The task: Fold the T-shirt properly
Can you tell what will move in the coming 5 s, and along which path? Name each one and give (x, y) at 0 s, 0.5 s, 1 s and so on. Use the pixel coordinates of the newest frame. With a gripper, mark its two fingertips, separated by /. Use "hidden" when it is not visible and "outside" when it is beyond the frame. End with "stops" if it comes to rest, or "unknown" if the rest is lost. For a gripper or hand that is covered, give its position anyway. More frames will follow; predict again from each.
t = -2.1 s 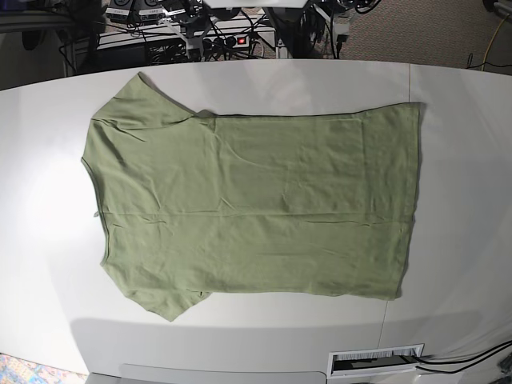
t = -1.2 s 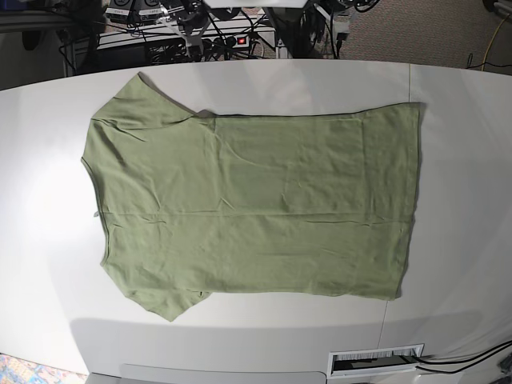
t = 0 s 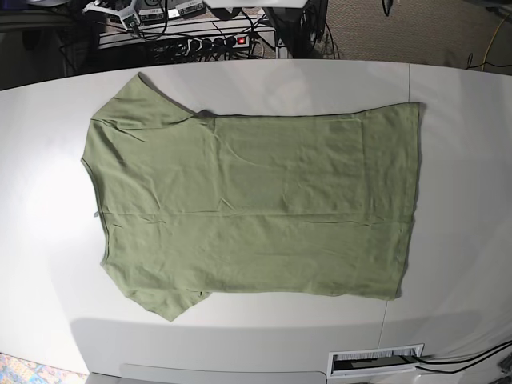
green T-shirt: (247, 202) (247, 202) (247, 202) (247, 202) (247, 202) (247, 202) (247, 202) (252, 198) (256, 193) (257, 193) (259, 189)
robot's left gripper: outside outside (413, 22)/(412, 21) (412, 67)/(412, 67) (396, 86)/(394, 84) (389, 106)/(383, 90) (386, 122)/(382, 111) (395, 105)/(395, 104) (392, 99)/(392, 98) stops
robot's right gripper: outside (110, 22)/(110, 22) (95, 52)/(95, 52) (91, 77)/(90, 78) (85, 85)/(84, 86) (89, 80)/(80, 91) (89, 80)/(80, 91) (96, 80)/(83, 96) (121, 63)/(109, 83) (129, 74)/(117, 93) (123, 87)/(122, 88)

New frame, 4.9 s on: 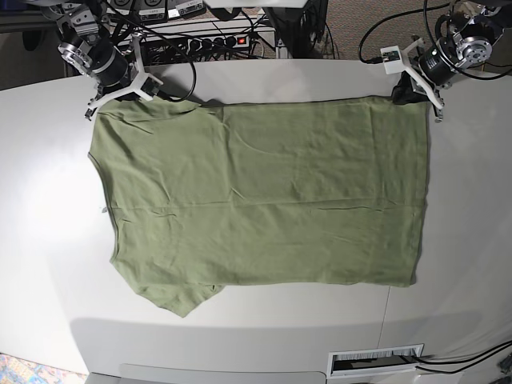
green T-shirt: (258, 194) (262, 167) (262, 168) (263, 174) (264, 181) (263, 185) (259, 187) (258, 187) (257, 187) (255, 184) (253, 163)
robot's left gripper: (392, 99)/(392, 98) (405, 74)/(405, 73) (411, 101)/(411, 100) (402, 151)/(401, 150) (404, 155)/(403, 154) (405, 156)/(405, 155) (410, 161)/(404, 153) (397, 154)/(396, 154) (391, 146)/(391, 146) (390, 129)/(390, 128) (394, 101)/(394, 100)
robot's right gripper: (129, 88)/(128, 90) (121, 67)/(120, 68) (113, 89)/(113, 91) (130, 123)/(129, 125) (123, 144)/(121, 145) (119, 158)/(117, 159) (115, 160)/(106, 166) (110, 162)/(110, 162) (104, 148)/(104, 148) (98, 126)/(98, 126) (89, 101)/(88, 101)

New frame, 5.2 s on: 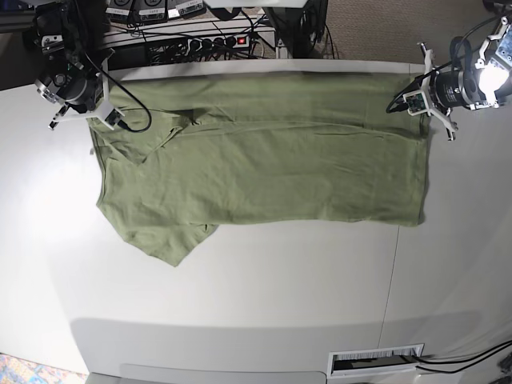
green T-shirt: (253, 154) (258, 149) (262, 145) (262, 145) (262, 145) (262, 145) (262, 145) (262, 145) (264, 145) (271, 144) (277, 144)
robot's left gripper: (395, 94)/(395, 93) (405, 87)/(405, 87) (413, 171)/(412, 171) (428, 223)/(423, 219) (431, 231)/(421, 224) (424, 228)/(413, 221) (408, 223)/(407, 222) (415, 231)/(414, 231) (419, 225)/(418, 225) (442, 218)/(441, 218) (439, 222)/(438, 222)
robot's right gripper: (90, 89)/(89, 89) (84, 92)/(84, 93) (88, 106)/(87, 107) (99, 120)/(99, 121) (94, 125)/(87, 130) (91, 128)/(84, 133) (83, 163)/(75, 168) (92, 196)/(77, 202) (119, 225)/(105, 231) (127, 224)/(114, 231) (141, 244)/(128, 251)

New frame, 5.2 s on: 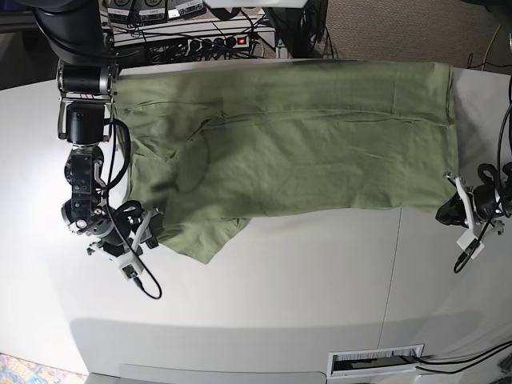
green T-shirt: (280, 144) (279, 144) (277, 143) (276, 140) (272, 130) (272, 121) (271, 119) (269, 116) (268, 114) (268, 114) (265, 123)
robot's left gripper: (439, 222)/(438, 222) (439, 222)/(438, 222) (438, 221)/(438, 220) (441, 192)/(440, 192) (436, 145)/(435, 145) (444, 132)/(443, 132) (444, 121)/(443, 120) (442, 117)/(441, 116) (436, 127)/(427, 118) (436, 127)/(434, 125) (388, 126)/(387, 126)
robot's right gripper: (151, 236)/(138, 243) (146, 223)/(145, 224) (144, 231)/(143, 232) (148, 221)/(147, 222) (130, 187)/(129, 187) (123, 176)/(123, 176) (120, 156)/(119, 156) (120, 156)/(119, 156) (134, 151)/(125, 160) (176, 157)/(176, 157) (170, 127)/(169, 128)

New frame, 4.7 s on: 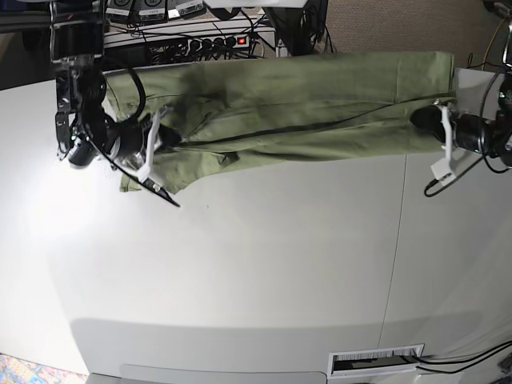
green T-shirt: (268, 114) (264, 128) (260, 140) (258, 145) (258, 145) (258, 145) (257, 144) (255, 143) (237, 147) (216, 151) (212, 152)
robot's left gripper: (413, 124)/(412, 123) (385, 131)/(384, 130) (382, 150)/(382, 149) (387, 148)/(384, 144) (449, 167)/(441, 163) (428, 140)/(418, 136) (418, 139)/(409, 137) (402, 131)/(400, 130) (356, 158)/(354, 156) (294, 165)/(292, 163) (243, 159)/(240, 157)
robot's right gripper: (173, 136)/(173, 136) (165, 136)/(165, 136) (146, 156)/(146, 156) stops

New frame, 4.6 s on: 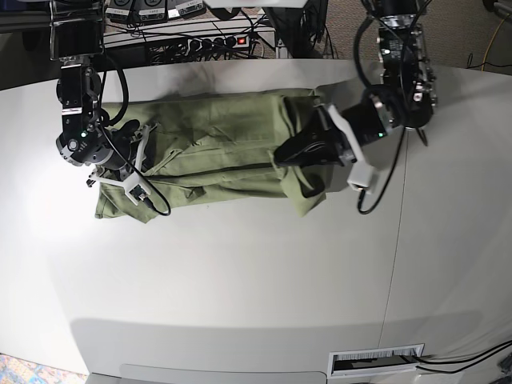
green T-shirt: (214, 151) (212, 152) (209, 152) (207, 151) (205, 150) (205, 150) (205, 150) (205, 150) (204, 147) (203, 143) (205, 164)
robot's left gripper: (283, 165)/(281, 163) (245, 161)/(238, 154) (259, 156)/(258, 155) (282, 142)/(281, 142) (290, 143)/(289, 142) (289, 142)/(288, 142) (289, 142)/(289, 141) (289, 142)/(289, 141) (289, 141)/(288, 141) (288, 142)/(287, 141) (242, 132)/(242, 131)
robot's right gripper: (144, 155)/(144, 155) (144, 155)/(144, 155) (144, 155)/(144, 155) (124, 164)/(124, 165) (74, 160)/(58, 166) (85, 171)/(72, 171) (110, 172)/(96, 175) (110, 168)/(98, 168) (137, 169)/(126, 168) (133, 155)/(132, 155) (130, 188)/(128, 189)

